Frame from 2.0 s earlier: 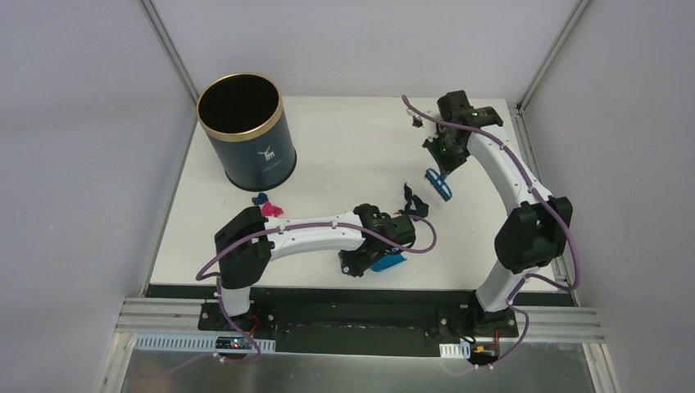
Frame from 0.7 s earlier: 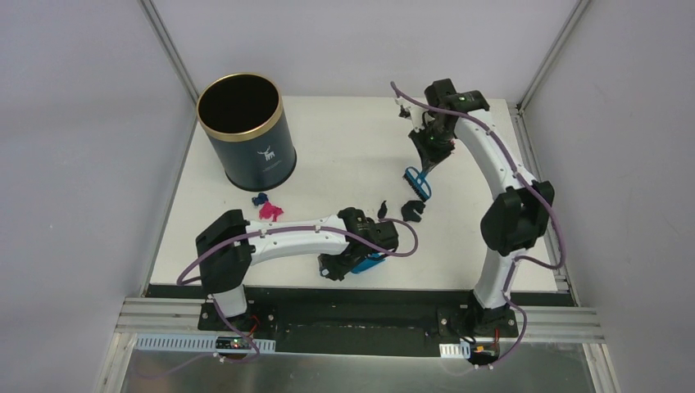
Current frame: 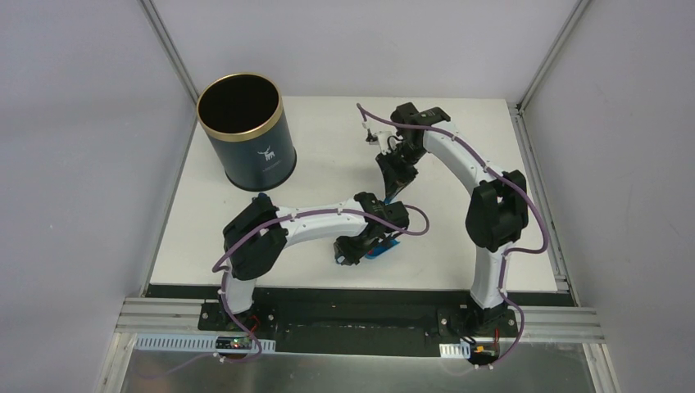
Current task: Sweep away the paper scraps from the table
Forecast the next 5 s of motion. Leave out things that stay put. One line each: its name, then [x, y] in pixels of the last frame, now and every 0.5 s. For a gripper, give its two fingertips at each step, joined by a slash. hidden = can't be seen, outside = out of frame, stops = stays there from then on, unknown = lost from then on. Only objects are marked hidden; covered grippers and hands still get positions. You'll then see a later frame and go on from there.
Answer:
blue dustpan: [377, 245] [382, 245] [379, 245] [379, 249] [384, 252] [392, 251] [393, 251] [389, 245] [385, 221] [365, 165] [343, 121]
blue hand brush: [387, 211] [393, 205] [411, 181] [439, 149] [453, 144] [427, 197] [418, 213] [423, 205] [409, 214] [401, 225] [401, 229]
red paper scrap: hidden [378, 252] [376, 254] [376, 257] [381, 259] [389, 257] [390, 258] [385, 257] hidden [363, 177] [343, 134]
small pink paper scrap: hidden hidden hidden hidden [448, 145] hidden hidden hidden hidden [371, 156] [343, 113]
large black paper scrap: hidden hidden hidden hidden hidden hidden hidden hidden hidden [364, 168] [340, 125]
robot's left gripper: [339, 257]/[343, 262] [344, 256]/[347, 260] [342, 255]/[346, 260] [344, 261]/[348, 266] [347, 266]/[351, 270] [354, 266]/[358, 270] [361, 266]/[364, 270] [351, 266]/[354, 270] [343, 250]/[347, 254] [333, 197]/[339, 200] [319, 162]/[325, 163]
robot's right gripper: [388, 198]/[389, 197] [387, 201]/[388, 200] [406, 183]/[407, 182] [466, 117]/[468, 117] [454, 127]/[455, 126] [424, 193]/[425, 193] [423, 208]/[424, 208] [449, 184]/[450, 184] [432, 206]/[433, 206] [424, 214]/[425, 214] [424, 217]/[424, 217]

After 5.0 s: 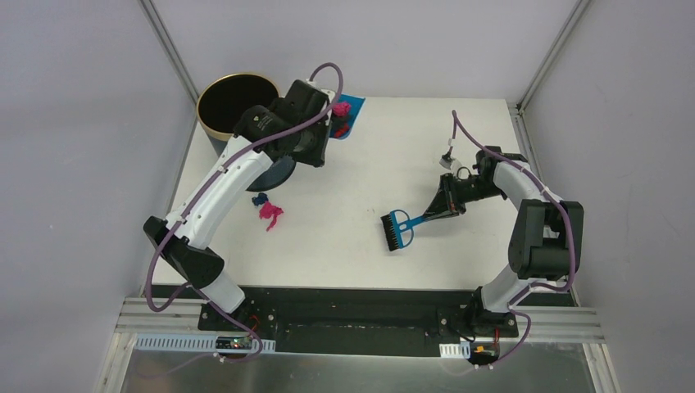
blue dustpan: [341, 117] [305, 90] [269, 77] [259, 69] [249, 66] [245, 51] [266, 110] [268, 150] [260, 174] [243, 173] [236, 171]
blue hand brush: [401, 229] [401, 229] [401, 229] [402, 230] [402, 230] [402, 231] [402, 231] [393, 228] [377, 220] [338, 195] [305, 212]
red paper scrap: [341, 130] [310, 101] [270, 90] [261, 87] hidden hidden hidden hidden hidden hidden hidden
small pink paper scrap: [341, 110] [301, 80] [248, 78] hidden hidden hidden hidden hidden hidden hidden hidden
large black paper scrap: [338, 122] [304, 93] [261, 81] hidden hidden hidden hidden hidden hidden hidden hidden
robot's left gripper: [316, 159]/[322, 160] [297, 135]/[303, 135] [289, 116]/[292, 112] [283, 101]/[283, 98] [276, 88]/[273, 85] [280, 89]/[278, 85] [283, 150]/[285, 148] [301, 224]/[305, 224] [257, 216]/[263, 216] [246, 216]/[252, 215] [243, 215]/[249, 214]
robot's right gripper: [424, 217]/[424, 217] [424, 217]/[424, 217] [424, 217]/[425, 218] [424, 218]/[425, 218] [424, 218]/[425, 219] [425, 219]/[425, 219] [425, 219]/[425, 219] [424, 219]/[425, 220] [390, 202]/[390, 202] [351, 189]/[351, 188] [316, 192]/[315, 191]

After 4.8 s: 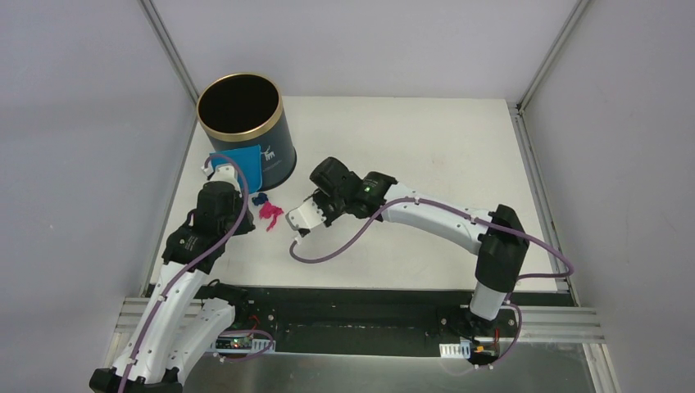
blue dustpan: [238, 172] [233, 171] [228, 170] [230, 170] [231, 170] [231, 173] [231, 174] [235, 174] [239, 175] [243, 176] [254, 176]
blue hand brush: [312, 213] [291, 211] [270, 208] [285, 194] [290, 182] [276, 196] [306, 229] [347, 184] [344, 227] [334, 236] [373, 214]
pink paper scrap with tail: [271, 213] [273, 215] [274, 218] [306, 233] [333, 246] [333, 247] [336, 250] [347, 253] stops
dark blue paper scrap: [260, 199] [258, 199] [257, 199] [263, 200] [267, 201] [268, 205] hidden [323, 253] [323, 253] [323, 249] [345, 233]
robot's right gripper: [330, 194]/[329, 193] [284, 203]/[283, 202] [281, 212]/[280, 211] [353, 224]/[352, 223] [299, 185]/[298, 184] [284, 195]/[283, 194] [310, 223]/[309, 222] [372, 193]/[372, 192] [355, 222]/[355, 221] [340, 222]/[340, 222] [389, 193]/[390, 193]

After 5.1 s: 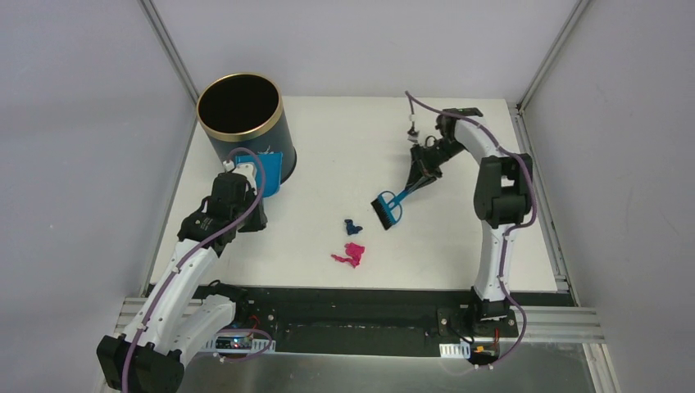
blue dustpan: [258, 176] [262, 176] [271, 179] [328, 187] [365, 230] [374, 246] [375, 248] [378, 246] [376, 244] [371, 250] [374, 250]
blue hand brush: [389, 207] [362, 230] [372, 228] [409, 204] [437, 181] [442, 178] [437, 174] [420, 166] [395, 173] [389, 195] [400, 197]
pink paper scrap with tail: [351, 254] [351, 254] [366, 235] [401, 211] [412, 204] stops
dark blue paper scrap: [353, 227] [353, 227] [364, 214] [379, 202] [382, 200] [382, 200] [382, 200] [382, 200] [382, 200] [382, 200] hidden
robot's left gripper: [259, 218]/[265, 218] [262, 218]/[267, 218] [265, 219]/[270, 219] [303, 222]/[308, 224] [336, 258]/[340, 261] [337, 263]/[344, 270] [336, 268]/[344, 275] stops
robot's right gripper: [406, 191]/[407, 191] [381, 212]/[381, 212] [380, 218]/[381, 218] [430, 185]/[431, 185] [454, 165]/[455, 165] [455, 168]/[456, 167] [452, 166]/[453, 165] [430, 153]/[431, 153] [403, 160]/[403, 159] [391, 194]/[392, 193] [426, 166]/[426, 166]

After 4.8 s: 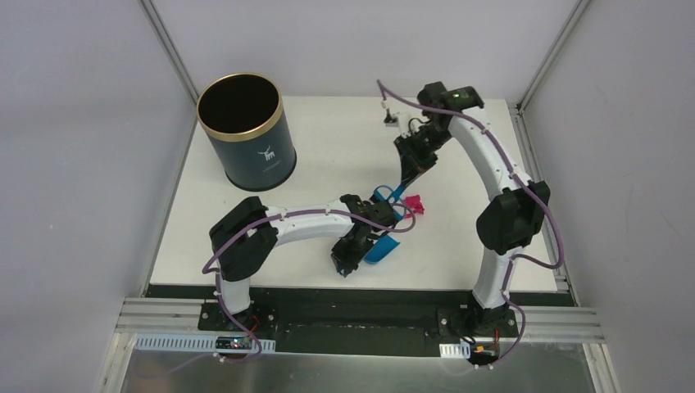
blue dustpan: [374, 249] [376, 252] [378, 252] [369, 254] [360, 245] [357, 186] [348, 131] [320, 96] [253, 80] [240, 71] [247, 62]
blue hand brush: [389, 202] [423, 187] [411, 199] [409, 193] [410, 199] [391, 228] [378, 250] [379, 247] stops
pink paper scrap with tail: [413, 204] [413, 204] [405, 217] [381, 236] [367, 236] [356, 182] [342, 131] [314, 99] [248, 83] hidden hidden
robot's left gripper: [342, 271]/[346, 274] [339, 270]/[343, 274] [346, 269]/[350, 274] [338, 274]/[342, 278] [324, 270]/[329, 273] [323, 225]/[328, 228] [320, 173]/[326, 176] [304, 143]/[310, 143] [273, 119]/[276, 115] [267, 93]/[264, 89] [267, 90]/[264, 85]
robot's right gripper: [404, 184]/[405, 184] [446, 164]/[447, 164] [404, 198]/[405, 197] [413, 184]/[414, 184] [420, 184]/[421, 184] [413, 215]/[414, 215] [401, 232]/[401, 232] [403, 229]/[403, 230] stops

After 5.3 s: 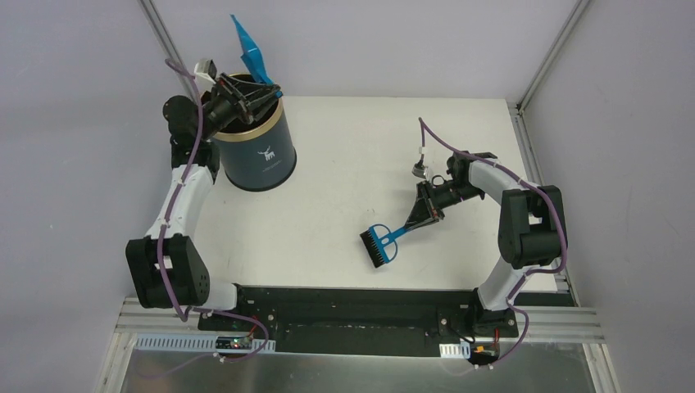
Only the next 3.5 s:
blue dustpan: [252, 56] [319, 110] [368, 190] [380, 219] [389, 217] stops
blue hand brush: [381, 243] [397, 236] [414, 235] [418, 245] stops
robot's left gripper: [280, 88]/[278, 84] [335, 149]/[338, 148] [339, 227]/[344, 230] [354, 239]/[359, 242] [358, 236]/[367, 243] [316, 199]/[337, 210] [301, 199]/[326, 214] [301, 196]/[327, 211]
robot's right gripper: [405, 227]/[405, 228] [419, 214]/[419, 214] [437, 219]/[438, 219] [439, 228]/[439, 228] [442, 228]/[451, 229] [452, 189]/[479, 188] [452, 185]/[480, 184] [452, 173]/[479, 179]

